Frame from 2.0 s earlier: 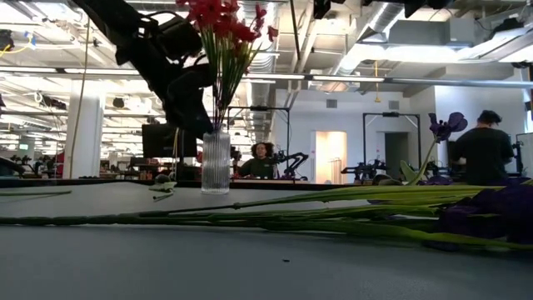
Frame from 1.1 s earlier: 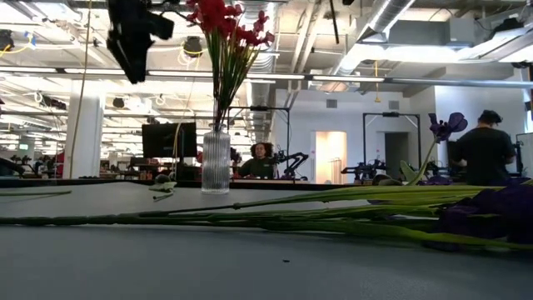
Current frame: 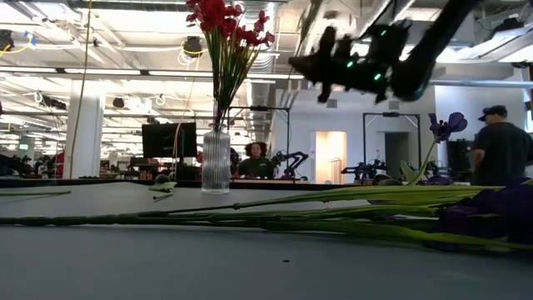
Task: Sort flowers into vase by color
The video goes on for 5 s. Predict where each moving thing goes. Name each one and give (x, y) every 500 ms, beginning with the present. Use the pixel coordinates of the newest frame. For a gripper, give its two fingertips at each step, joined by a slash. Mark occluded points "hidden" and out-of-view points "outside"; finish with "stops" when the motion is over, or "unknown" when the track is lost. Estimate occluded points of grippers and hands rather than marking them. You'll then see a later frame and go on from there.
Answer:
single red flower stem: (303, 40) (263, 57) (250, 52) (244, 50) (244, 50) (245, 50) (245, 50) (238, 50) (232, 56) (232, 58) (236, 55)
robot's left gripper: outside outside (123, 2)/outside (122, 4)/outside (122, 4)/outside (120, 9)/outside stops
robot's right gripper: (288, 61)/(289, 62) (249, 70)/(249, 72) (232, 68)/(232, 69) (228, 72)/(228, 73) (229, 70)/(229, 71) (231, 65)/(231, 66) (230, 65)/(230, 66) (225, 69)/(225, 71) (223, 78)/(223, 79) (221, 86)/(221, 87) (224, 75)/(224, 75)

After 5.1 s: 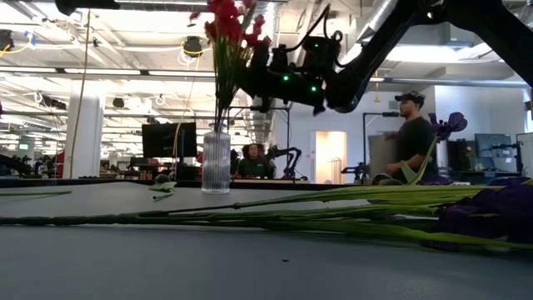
single red flower stem: (238, 53) (255, 50) (260, 37) (264, 22) hidden hidden hidden hidden hidden (164, 42) (164, 42)
robot's left gripper: (120, 10)/outside (120, 11)/outside (118, 13)/outside (117, 14)/outside outside (138, 2)/outside outside outside outside outside outside
robot's right gripper: (226, 71)/(226, 72) (242, 62)/(242, 63) (252, 35)/(252, 36) outside outside outside outside outside outside outside outside

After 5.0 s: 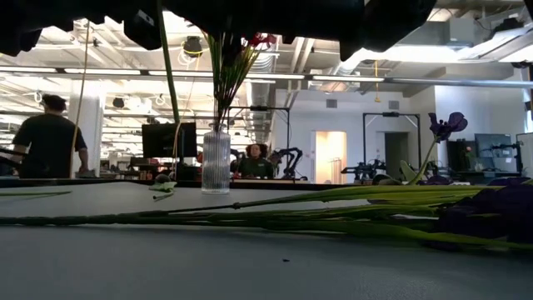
single red flower stem: (164, 42) (164, 42) (163, 40) (162, 37) (175, 46) (189, 54) (200, 59) (202, 53) (202, 50) (202, 50) (209, 67)
robot's left gripper: outside outside outside (168, 30)/(168, 30) (180, 59)/(180, 59) (201, 66)/(201, 66) (206, 66)/(206, 66) (208, 59)/(208, 59) (208, 56)/(208, 56) (209, 55)/(209, 55) (215, 80)/(215, 80)
robot's right gripper: outside outside (224, 11)/(227, 38) (281, 45)/(283, 61) (293, 36)/(295, 52) (294, 36)/(295, 52) (295, 40)/(296, 55) (294, 42)/(295, 56) stops

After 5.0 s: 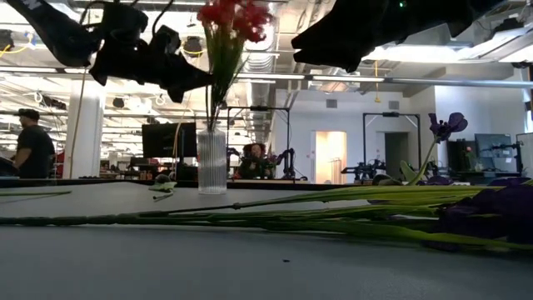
red flower bunch with grassy leaves: (231, 47) (234, 49) (240, 51) (252, 56) (252, 55) (250, 54) (247, 53) (238, 51) (233, 51) (227, 51) (228, 52)
single red flower stem: (209, 67) (215, 70) (220, 78) (228, 90) (229, 91) (229, 92) (227, 92) (220, 93) (218, 93) (213, 92) (213, 92)
robot's left gripper: (215, 80)/(215, 80) (219, 81)/(219, 81) (223, 95)/(223, 95) (229, 109)/(229, 109) (228, 113)/(228, 113) (228, 113)/(228, 113) (225, 115)/(225, 115) (221, 118)/(220, 116) (217, 119)/(218, 112) (204, 118)/(204, 109) (197, 110)/(195, 99)

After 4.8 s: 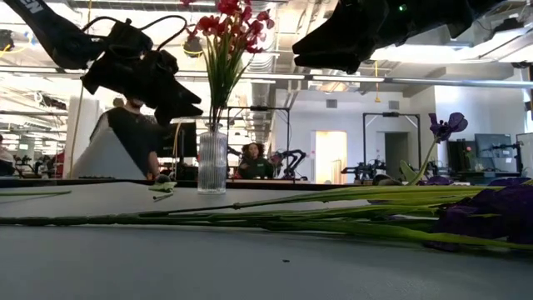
robot's left gripper: (202, 111)/(200, 101) (189, 109)/(186, 98) (177, 124)/(172, 112) (164, 125)/(153, 112) (156, 101)/(139, 86) (120, 73)/(82, 52) (112, 69)/(70, 45) (113, 67)/(72, 43) stops
robot's right gripper: (293, 49)/(295, 62) (293, 50)/(295, 63) (297, 67)/(301, 80) (350, 88)/(346, 99) (414, 104)/(418, 122) (458, 101)/(465, 120) (465, 143)/(474, 145) (455, 180)/(459, 172) (452, 207)/(457, 198) (448, 190)/(451, 188) (399, 118)/(400, 118)

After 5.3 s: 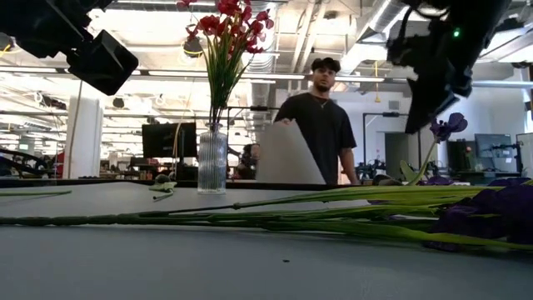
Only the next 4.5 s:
leafy purple flower stem: (475, 187) (475, 187) (475, 187) (460, 163) (421, 112) (369, 42) (319, 32) (233, 79) (244, 90) (234, 83)
robot's left gripper: (116, 68)/(80, 42) (115, 68)/(77, 42) (116, 69)/(78, 42) (115, 69)/(77, 43) (113, 71)/(79, 40) (94, 70)/(64, 29) (119, 79)/(106, 42) (168, 81)/(157, 45) (196, 100)/(189, 73) (201, 102)/(195, 75)
robot's right gripper: (405, 133)/(408, 133) (442, 187)/(451, 184) (456, 218)/(464, 209) (429, 181)/(430, 181) (362, 88)/(362, 88) (327, 8)/(327, 7) (289, 45)/(288, 44) (229, 76)/(228, 75) (241, 88)/(239, 86) (230, 78)/(229, 77)

